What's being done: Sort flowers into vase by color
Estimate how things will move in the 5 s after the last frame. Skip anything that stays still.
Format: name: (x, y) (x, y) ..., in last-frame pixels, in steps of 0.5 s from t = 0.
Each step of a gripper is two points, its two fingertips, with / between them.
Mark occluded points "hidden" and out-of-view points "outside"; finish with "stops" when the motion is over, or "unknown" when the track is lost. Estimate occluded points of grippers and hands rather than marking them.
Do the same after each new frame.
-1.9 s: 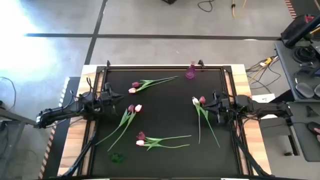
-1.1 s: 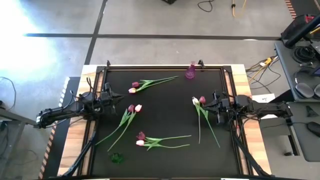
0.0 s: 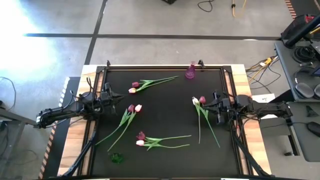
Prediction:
pale pink tulip: (198, 114) (198, 114) (198, 114) (198, 114) (197, 113) (193, 109) (188, 82) (185, 59) (189, 52) (193, 45) (196, 41)
right gripper: (202, 107)/(202, 105) (199, 103)/(199, 102) (201, 109)/(201, 105) (198, 113)/(202, 108) (195, 112)/(200, 110) (193, 109)/(194, 107) (187, 83)/(189, 82) (185, 60)/(186, 58) (189, 53)/(190, 52) (192, 47)/(194, 46) (194, 43)/(196, 41)

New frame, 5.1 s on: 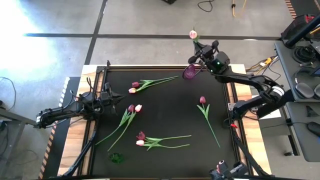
pale pink tulip: (195, 42) (191, 48) (191, 52) stops
left gripper: (125, 96)/(125, 96) (125, 96)/(125, 96) (125, 96)/(125, 96) (125, 96)/(125, 96) (125, 96)/(125, 96) (124, 96)/(124, 96) (122, 95)/(122, 96) (126, 96)/(126, 97) (134, 101)/(133, 103) (131, 109)/(127, 115) (125, 115)/(121, 122)
right gripper: (194, 44)/(195, 42) (190, 49)/(192, 48) (191, 54)/(193, 53) (193, 57)/(197, 52) (194, 59)/(200, 53) (195, 61)/(200, 55) (197, 61)/(200, 57) (198, 63)/(200, 60) (196, 75)/(196, 73) (194, 85)/(194, 83) (194, 86)/(194, 85)

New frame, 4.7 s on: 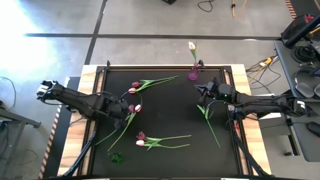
dark red tulip: (121, 122) (121, 122) (121, 122) (121, 122) (122, 117) (127, 104) (111, 119) (103, 136) (102, 142) (102, 146) (101, 145)
left gripper: (126, 113)/(122, 120) (125, 116)/(120, 123) (124, 119)/(120, 124) (123, 121)/(121, 123) (123, 115)/(122, 117) (126, 104)/(125, 106) (110, 123)/(109, 125) (104, 140)/(103, 142) (103, 145)/(102, 148) (102, 149)/(101, 151) (101, 149)/(100, 151)

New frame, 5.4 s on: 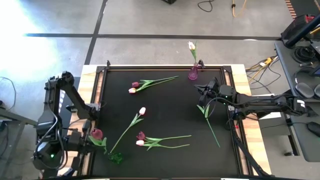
dark red tulip: (99, 141) (106, 140) (106, 139) (108, 141) (113, 143) (115, 148) (117, 150) (120, 150) stops
left gripper: (100, 146)/(99, 148) (106, 145)/(105, 147) (105, 144)/(105, 147) (106, 142)/(103, 150) (106, 142)/(101, 156) (105, 143)/(100, 158) (105, 139)/(100, 153) (108, 132)/(103, 145) (111, 125)/(107, 135) (118, 125)/(108, 137) (114, 136)/(101, 143)

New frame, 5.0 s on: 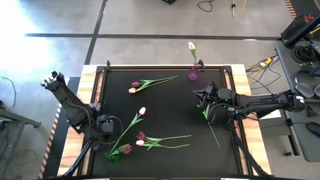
dark red tulip: (122, 150) (121, 155) (120, 159) (123, 158) (129, 153) (131, 155) (133, 155) (135, 154) stops
green glass vase: (113, 157) (112, 157) (112, 157) (114, 157) (119, 157) (121, 157) (123, 156) (125, 156) stops
left gripper: (114, 136)/(101, 143) (114, 142)/(101, 150) (113, 149)/(101, 157) (114, 151)/(104, 160) (117, 152)/(109, 162) (119, 152)/(110, 162) (121, 152)/(113, 162) (122, 152)/(115, 162) (121, 150)/(114, 160) (118, 142)/(112, 152) (126, 128)/(123, 131)

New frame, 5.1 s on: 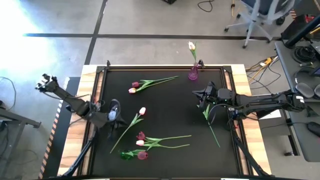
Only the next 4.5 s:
pale pink tulip: (157, 145) (157, 145) (157, 145) (157, 145) (157, 145) (157, 145) (157, 145) (158, 146) (163, 147) (163, 147)
dark red tulip: (158, 138) (158, 138) (158, 138) (158, 138) (157, 138) (157, 139) (157, 141) (158, 142) (163, 145) (164, 145)
left gripper: (128, 125)/(126, 127) (136, 111)/(135, 112) (135, 103)/(135, 104) (135, 101)/(135, 102) stops
right gripper: (192, 93)/(192, 91) (194, 98)/(194, 96) (197, 112)/(197, 108) (184, 126)/(184, 117) (168, 145)/(168, 136) (163, 145)/(163, 139) (158, 145)/(157, 142) (157, 145)/(156, 143) (161, 147)/(161, 145) (162, 147)/(161, 144)

